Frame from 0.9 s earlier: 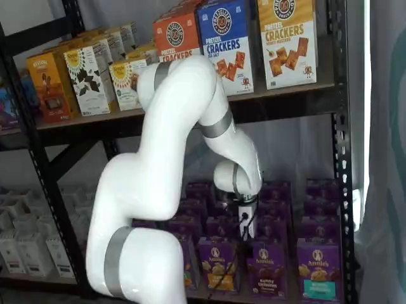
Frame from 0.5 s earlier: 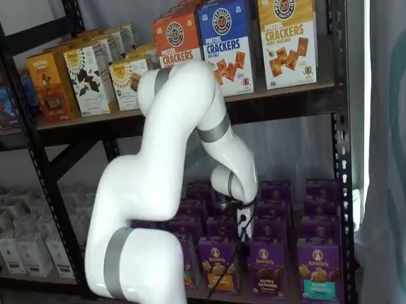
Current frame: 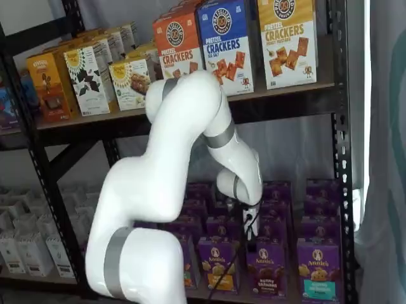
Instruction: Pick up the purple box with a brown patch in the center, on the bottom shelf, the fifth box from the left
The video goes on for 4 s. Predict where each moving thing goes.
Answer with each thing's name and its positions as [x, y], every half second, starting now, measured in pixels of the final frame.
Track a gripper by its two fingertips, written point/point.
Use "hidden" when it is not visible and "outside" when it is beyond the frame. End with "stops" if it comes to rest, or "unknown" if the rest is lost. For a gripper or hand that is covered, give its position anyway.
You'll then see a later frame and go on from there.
purple box with brown patch: [266, 269] [266, 269] [266, 269] [266, 269] [266, 270] [266, 270] [264, 271] [260, 273] [254, 273]
gripper: [252, 250]/[255, 228] [259, 257]/[261, 237] [260, 259]/[262, 241] [258, 259]/[260, 245] [258, 258]/[260, 245] [258, 256]/[259, 247] [257, 258]/[258, 248] [252, 259]/[253, 250] [246, 258]/[248, 249]

